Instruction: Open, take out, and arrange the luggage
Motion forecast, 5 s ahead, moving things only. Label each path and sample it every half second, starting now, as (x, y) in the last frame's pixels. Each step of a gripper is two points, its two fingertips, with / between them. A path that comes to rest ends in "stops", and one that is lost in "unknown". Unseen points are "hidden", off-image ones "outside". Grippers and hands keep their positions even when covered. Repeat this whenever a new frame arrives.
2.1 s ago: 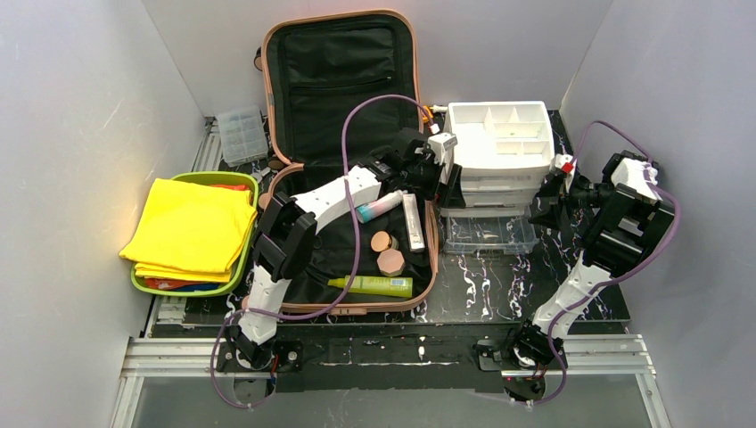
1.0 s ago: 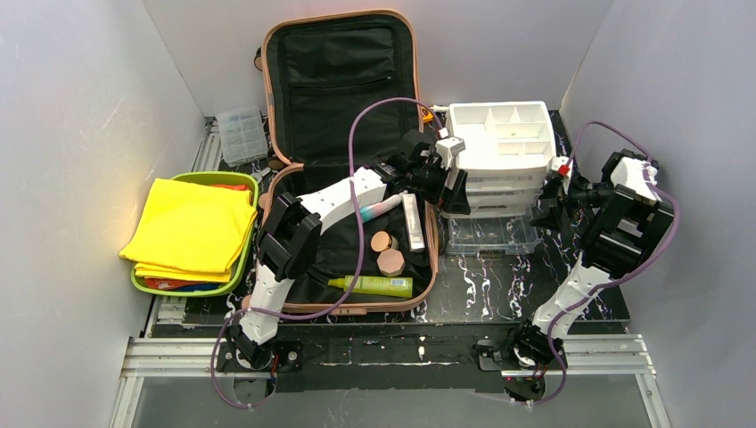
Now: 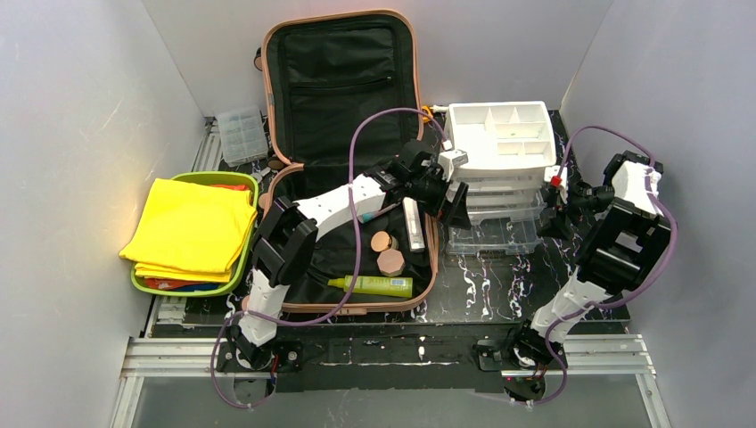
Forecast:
robot's left gripper: (452, 214)/(471, 228) (449, 218)/(468, 231) (448, 224)/(467, 238) (450, 229)/(469, 243) (451, 234)/(470, 247) (449, 234)/(468, 247) (451, 237)/(469, 250) (448, 235)/(467, 249) (447, 232)/(467, 247) (446, 202)/(469, 221) (474, 173)/(496, 193)
robot's right gripper: (537, 233)/(540, 208) (535, 246)/(537, 220) (535, 254)/(536, 228) (537, 255)/(538, 228) (541, 254)/(542, 226) (539, 265)/(539, 236) (539, 253)/(541, 223) (539, 266)/(540, 236) (538, 264)/(538, 234) (555, 231)/(564, 196) (514, 250)/(519, 213)

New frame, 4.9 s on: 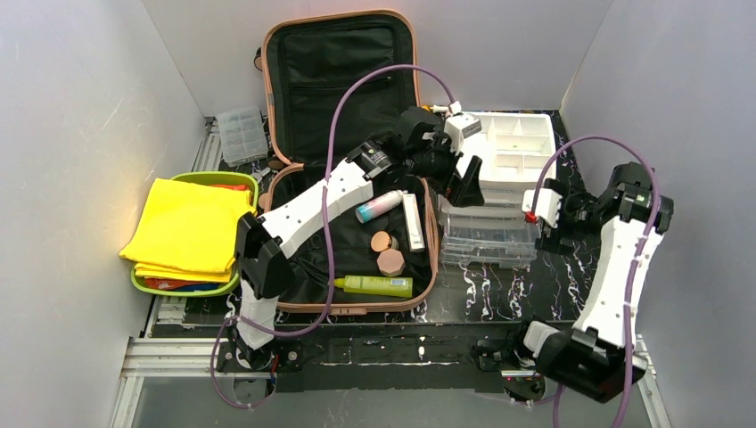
robot's left gripper: (461, 182)/(484, 202) (473, 173)/(491, 198) (472, 171)/(483, 199) (479, 175)/(485, 187) (479, 175)/(481, 179) (480, 174)/(482, 178) (480, 173)/(483, 177) (472, 164)/(490, 191) (455, 167)/(475, 194) (424, 170)/(446, 192) (431, 173)/(453, 192)
robot's right gripper: (540, 240)/(546, 202) (502, 259)/(504, 226) (492, 264)/(493, 233) (488, 262)/(489, 237) (491, 261)/(492, 238) (493, 255)/(493, 239) (497, 255)/(497, 240) (492, 241)/(499, 208) (503, 205)/(527, 177) (522, 208)/(542, 185) (521, 207)/(536, 182)

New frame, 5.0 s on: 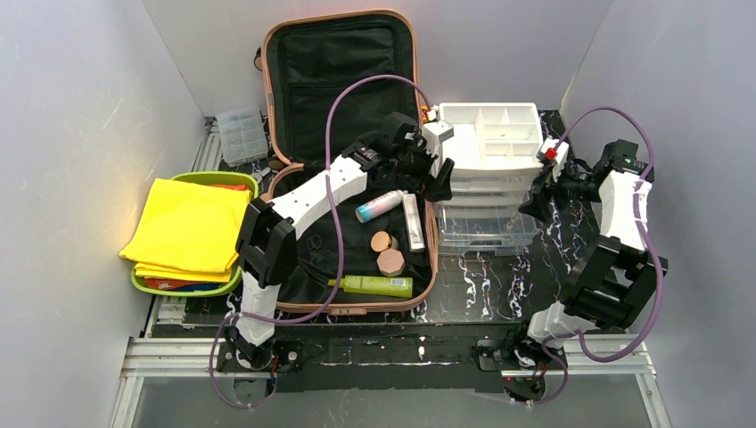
robot's left gripper: (430, 177)/(451, 196) (434, 172)/(455, 192) (435, 175)/(456, 193) (437, 176)/(458, 194) (439, 179)/(459, 195) (440, 180)/(461, 195) (441, 180)/(462, 194) (440, 182)/(462, 194) (444, 192)/(463, 205) (435, 181)/(456, 198) (436, 175)/(457, 194)

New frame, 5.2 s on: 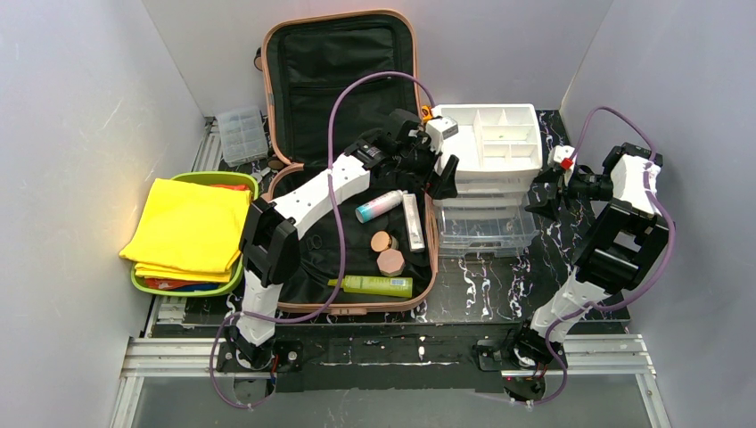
robot's left gripper: (436, 175)/(457, 194) (437, 180)/(459, 197) (438, 182)/(460, 197) (438, 182)/(461, 197) (439, 183)/(461, 198) (440, 183)/(462, 198) (441, 185)/(463, 200) (442, 188)/(465, 200) (444, 194)/(467, 202) stops

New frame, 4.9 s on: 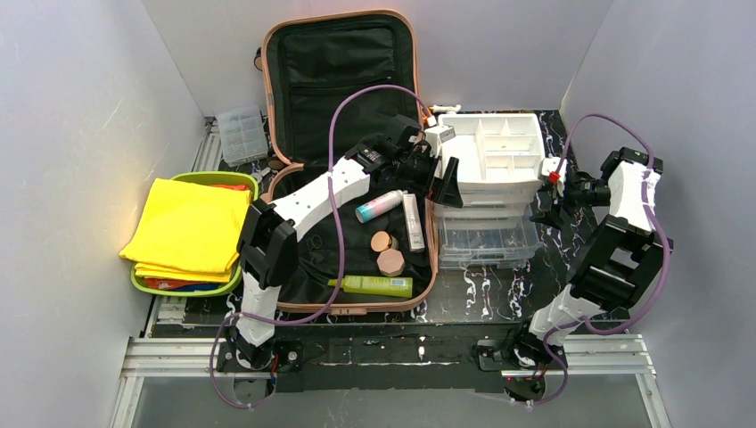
white organizer with clear drawers: (488, 188) (488, 188) (488, 188) (489, 190) (489, 190) (489, 190) (489, 186) (489, 171) stops
robot's left gripper: (440, 195)/(463, 205) (440, 194)/(463, 205) (440, 194)/(463, 205) (439, 197)/(462, 208) (438, 198)/(461, 210) (439, 200)/(462, 210) (445, 189)/(467, 201) (445, 174)/(467, 186) (441, 187)/(462, 199) (446, 194)/(467, 207) (447, 197)/(469, 210)
robot's right gripper: (528, 219)/(533, 191) (529, 221)/(534, 194) (528, 223)/(534, 196) (532, 228)/(537, 200) (529, 224)/(534, 200) (529, 223)/(534, 203) (530, 212)/(536, 192) (523, 196)/(527, 180) (521, 214)/(526, 194) stops

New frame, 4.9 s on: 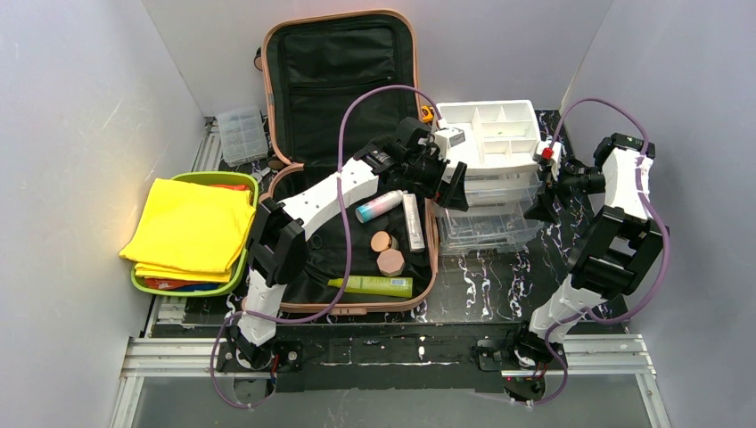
robot's left gripper: (447, 196)/(469, 209) (449, 201)/(470, 215) (431, 179)/(453, 196) (417, 135)/(445, 159) (422, 131)/(450, 153) (422, 130)/(451, 151) (424, 132)/(452, 152) (424, 132)/(453, 152) (420, 138)/(449, 158) (372, 173)/(394, 200) (366, 200)/(384, 224)
robot's right gripper: (523, 215)/(529, 190) (530, 222)/(535, 195) (544, 205)/(553, 169) (486, 210)/(483, 177) (489, 218)/(486, 196) (490, 212)/(489, 206) (493, 221)/(492, 216) (498, 232)/(496, 221) (493, 218)/(494, 183) (478, 190)/(497, 156) (476, 205)/(496, 173)

